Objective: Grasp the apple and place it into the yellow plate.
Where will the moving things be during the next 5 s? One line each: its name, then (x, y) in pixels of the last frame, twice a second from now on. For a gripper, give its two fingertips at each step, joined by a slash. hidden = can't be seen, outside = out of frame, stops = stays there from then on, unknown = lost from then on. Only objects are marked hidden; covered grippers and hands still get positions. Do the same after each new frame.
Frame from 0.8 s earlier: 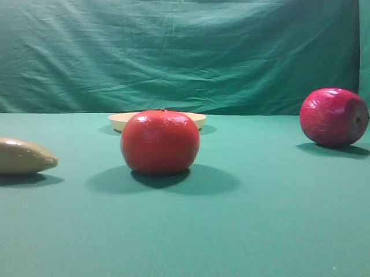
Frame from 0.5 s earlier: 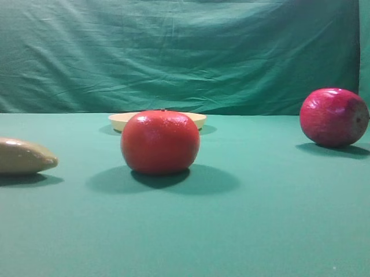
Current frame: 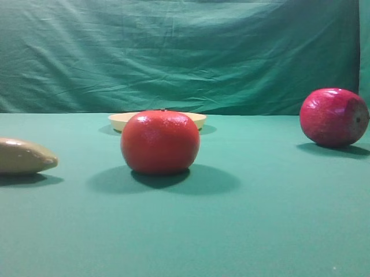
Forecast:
red apple: (334, 117) (334, 117) (334, 117) (334, 117) (334, 117) (334, 117) (314, 101) (283, 75) (241, 50) (165, 75) (153, 91)
black robot gripper: outside outside outside outside outside (341, 53)/(369, 43) (314, 55)/(346, 45) (272, 59)/(311, 48) (221, 60)/(264, 49) (147, 82)/(185, 74) (160, 43)/(185, 41)

